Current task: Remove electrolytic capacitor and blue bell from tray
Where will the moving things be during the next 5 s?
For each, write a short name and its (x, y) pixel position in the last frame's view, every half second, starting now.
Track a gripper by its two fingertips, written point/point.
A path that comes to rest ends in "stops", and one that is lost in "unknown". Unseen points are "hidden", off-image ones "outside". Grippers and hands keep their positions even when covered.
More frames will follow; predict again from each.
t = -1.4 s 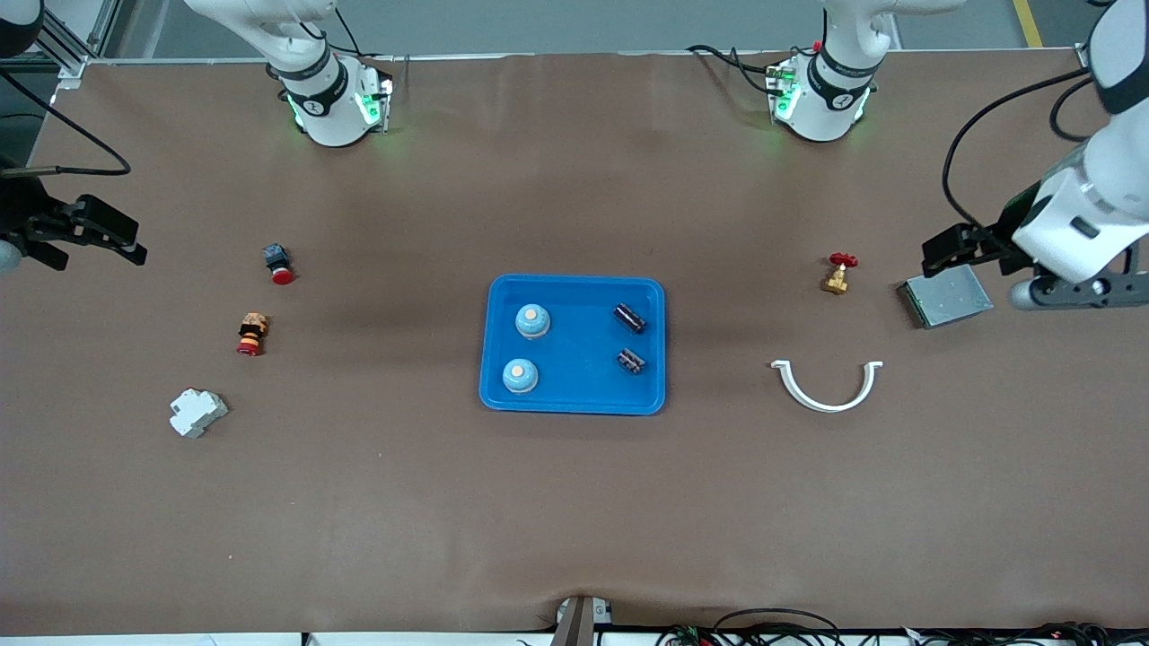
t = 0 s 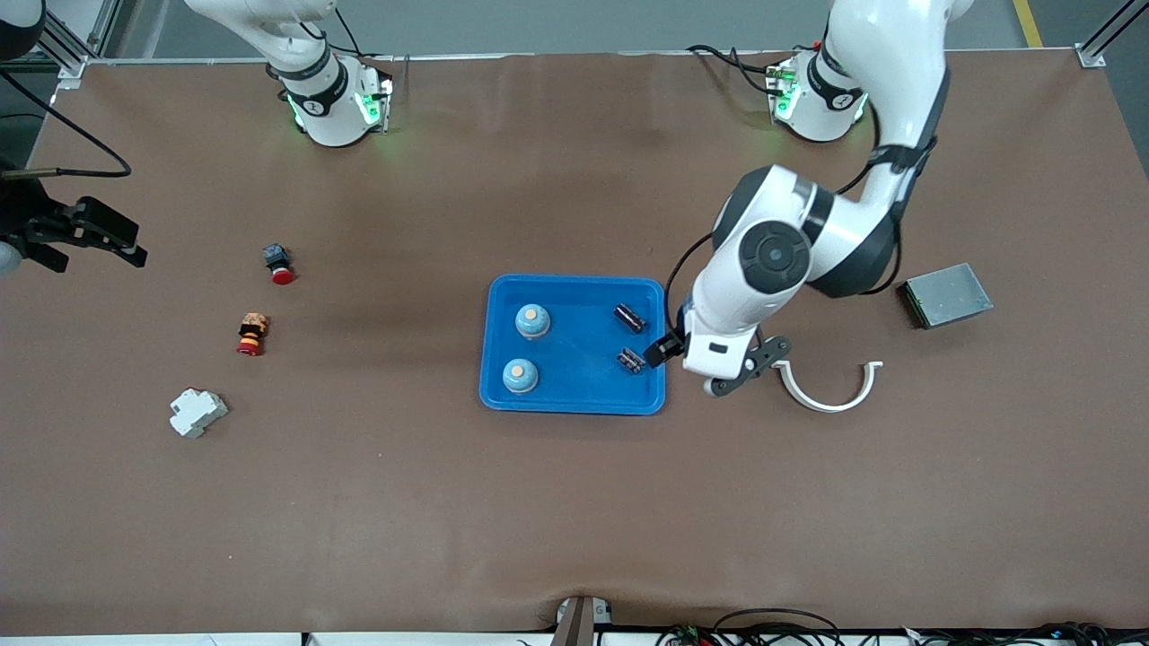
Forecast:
black electrolytic capacitor: (632, 359) (632, 359) (632, 359) hidden hidden hidden hidden hidden hidden (701, 363) (750, 359)
robot's left gripper: (657, 359)/(701, 330) (632, 390)/(668, 356) (620, 397)/(654, 364) (613, 398)/(646, 366) (607, 393)/(638, 361) (604, 389)/(634, 356) (608, 388)/(631, 363) (613, 383)/(624, 371) (621, 390)/(633, 377) (709, 362)/(726, 354) (801, 358)/(819, 354)
robot's right gripper: (70, 266)/(142, 261) (67, 267)/(140, 262) (68, 268)/(140, 263) (69, 268)/(141, 263) (66, 268)/(138, 263) (116, 271)/(182, 273) (339, 269)/(390, 286) (418, 292)/(462, 312) (472, 302)/(515, 322) (495, 313)/(535, 333) (501, 313)/(540, 333)

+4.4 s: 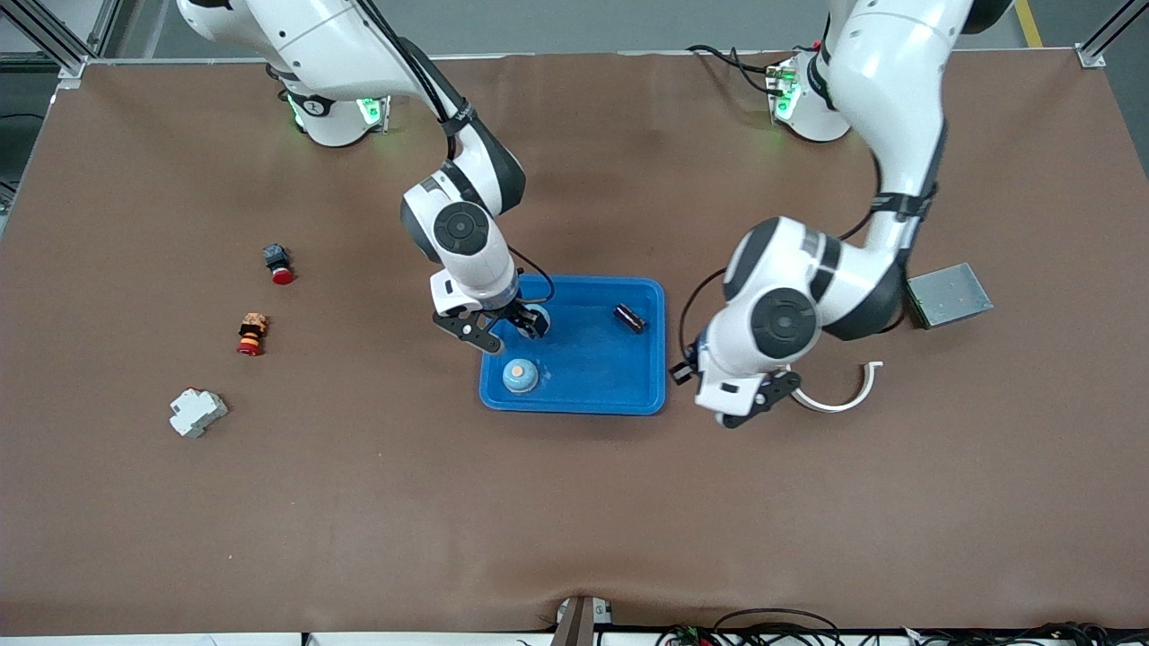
blue bell: (531, 321) (531, 321) (531, 321) (525, 325) (514, 330) (504, 336) (421, 343) (316, 351) (257, 363) (261, 380) (265, 394)
black electrolytic capacitor: (691, 364) (740, 360) (788, 355) (812, 356) (818, 360) (824, 363) hidden hidden hidden hidden (838, 362)
robot's left gripper: (690, 366)/(706, 357) (788, 354)/(806, 349) (799, 360)/(817, 356) (829, 364)/(847, 361) (822, 368)/(839, 365) (820, 367)/(836, 364) (817, 367)/(839, 364) (812, 367)/(860, 360) (770, 355)/(820, 337) (671, 336)/(714, 304) (614, 353)/(646, 316)
robot's right gripper: (492, 313)/(532, 333) (498, 313)/(537, 333) (510, 311)/(548, 332) (513, 310)/(551, 331) (523, 315)/(549, 329) (509, 324)/(537, 337) (401, 339)/(434, 348) (276, 353)/(309, 353) (231, 365)/(263, 362) (246, 385)/(277, 381) (249, 398)/(279, 394)

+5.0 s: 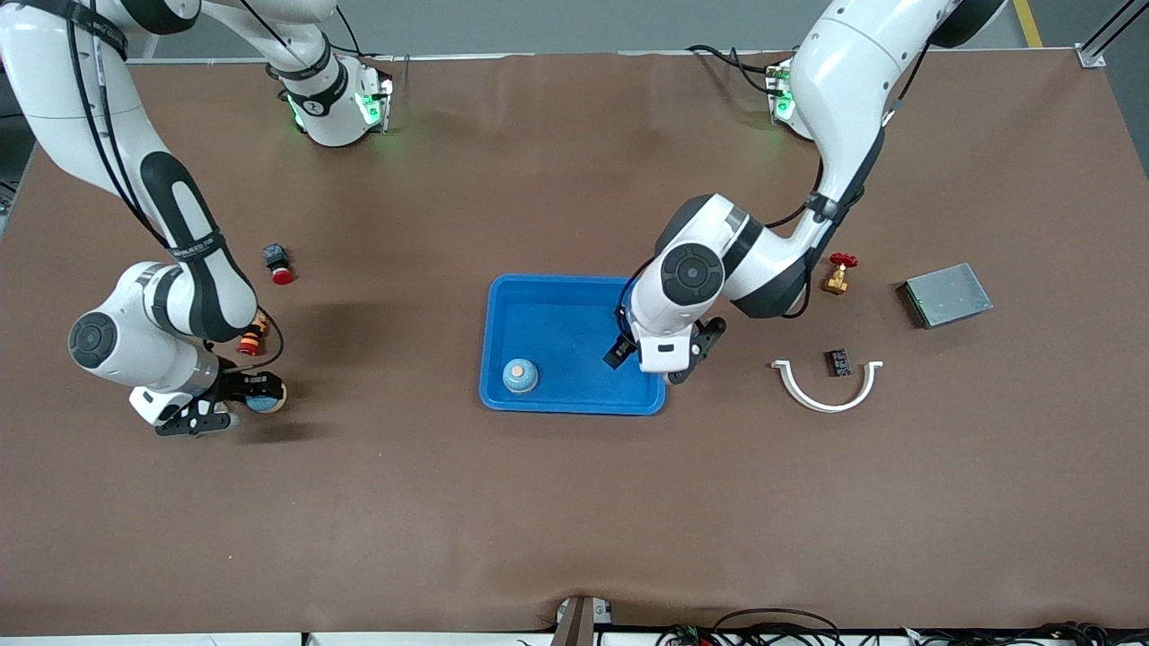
blue bell: (519, 375) (519, 375) (519, 375) (519, 375) (519, 375) (519, 375) (519, 375) (519, 375) (519, 375) (515, 375) (483, 382)
dark brown electrolytic capacitor: hidden hidden hidden hidden hidden hidden hidden hidden (706, 356) (780, 384) (818, 404)
robot's left gripper: (615, 354)/(646, 317) (616, 361)/(646, 326) (612, 358)/(641, 323) (612, 352)/(640, 317) (614, 350)/(641, 316) (622, 342)/(633, 328) (621, 346)/(631, 333) (638, 358)/(650, 344) (703, 383)/(717, 370) (786, 410)/(802, 399) (823, 431)/(838, 420)
robot's right gripper: (249, 398)/(278, 394) (236, 404)/(281, 398) (263, 398)/(310, 398) (370, 377)/(417, 388) (461, 351)/(507, 367) (493, 356)/(536, 374) (497, 366)/(539, 384) (499, 368)/(540, 385) (507, 372)/(537, 385) (510, 370)/(537, 382) (472, 369)/(502, 383)

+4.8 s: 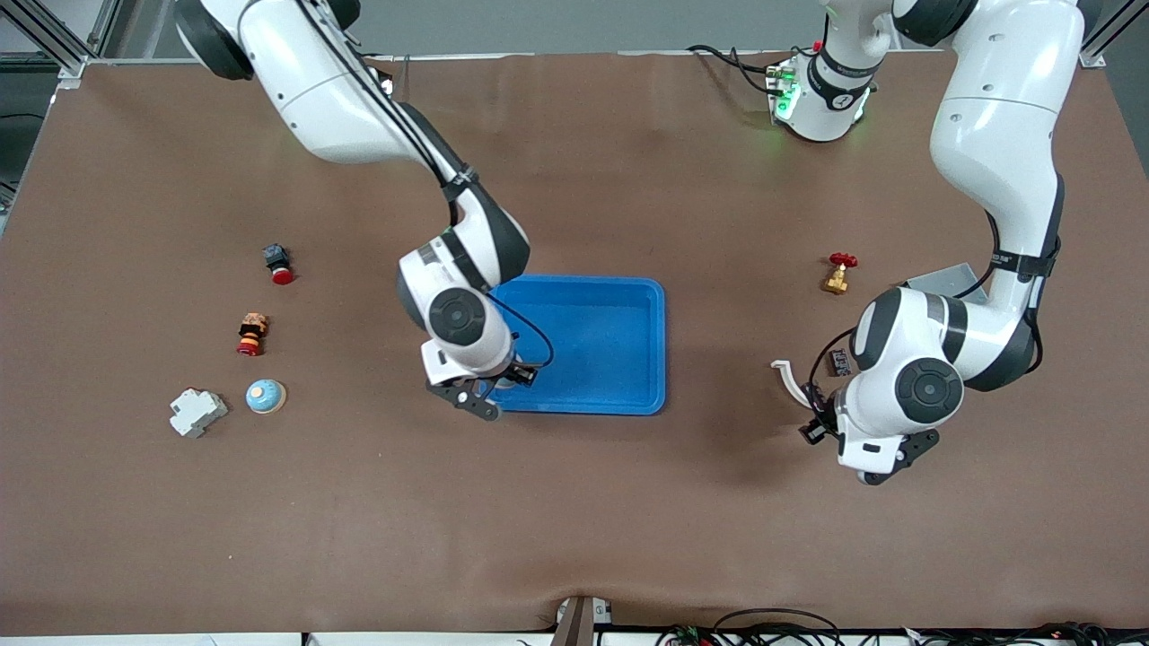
blue bell: (508, 375) (438, 395) (380, 420) (323, 420) (304, 409) (297, 401) (308, 400) (319, 399) stops
dark brown electrolytic capacitor: (815, 398) (822, 413) (828, 420) stops
robot's left gripper: (815, 424)/(831, 413) (822, 437)/(836, 426) (835, 443)/(847, 430) (835, 450)/(844, 434) (846, 459)/(849, 440) (840, 453)/(844, 435) (837, 450)/(841, 433) (836, 451)/(840, 433) (849, 470)/(859, 427) (899, 460)/(921, 416) (1013, 414)/(1059, 386)
robot's right gripper: (491, 364)/(521, 378) (425, 394)/(456, 404) (365, 421)/(399, 423) (308, 425)/(341, 421) (266, 415)/(297, 410) (285, 403)/(315, 399) (295, 403)/(324, 399) (308, 403)/(337, 400) (301, 403)/(339, 398) (287, 394)/(331, 388) (246, 385)/(294, 377)

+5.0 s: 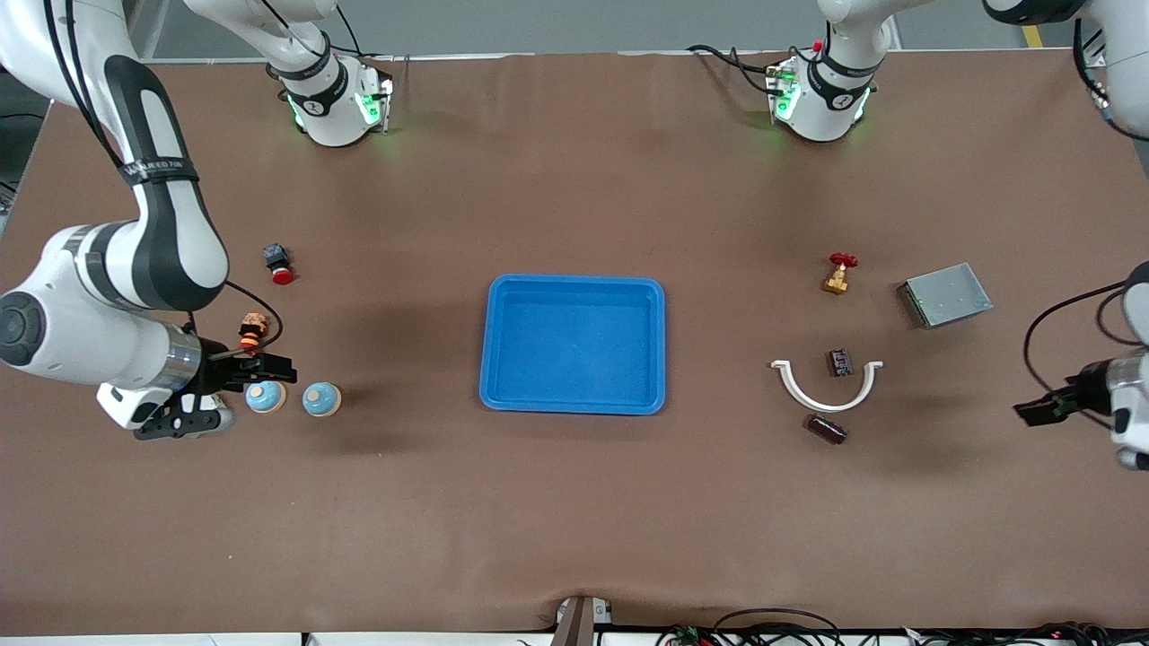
robot's left gripper: (1020, 411)/(1067, 385) (1074, 356)/(1136, 344) (1049, 274)/(1119, 268) (950, 207)/(1023, 212) (942, 220)/(1011, 226) (938, 215)/(1011, 224) (894, 209)/(975, 218) (922, 220)/(1003, 225) stops
robot's right gripper: (244, 386)/(293, 377) (214, 395)/(267, 386) (142, 364)/(205, 364) (105, 334)/(174, 333) (91, 316)/(160, 317) (76, 300)/(143, 303) (77, 300)/(144, 303) (61, 299)/(126, 302) (51, 297)/(116, 300) (51, 290)/(117, 291) (57, 276)/(123, 276)

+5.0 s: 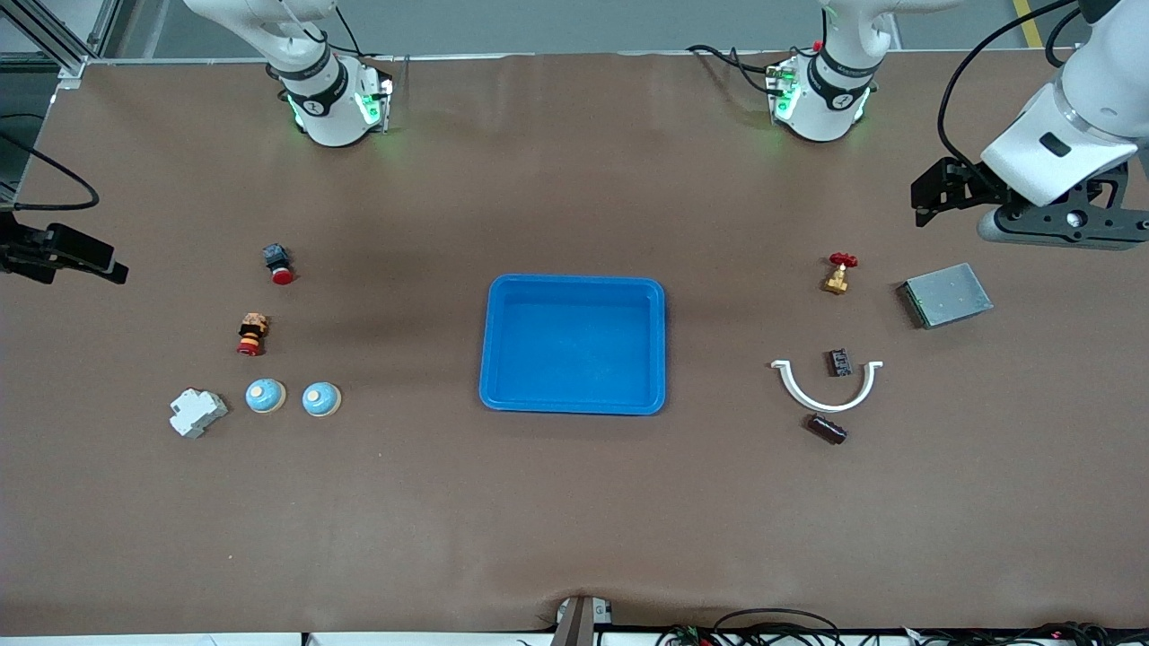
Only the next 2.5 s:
robot's left gripper: (920, 222)/(1000, 228) (945, 235)/(1021, 239) (941, 255)/(1016, 258) stops

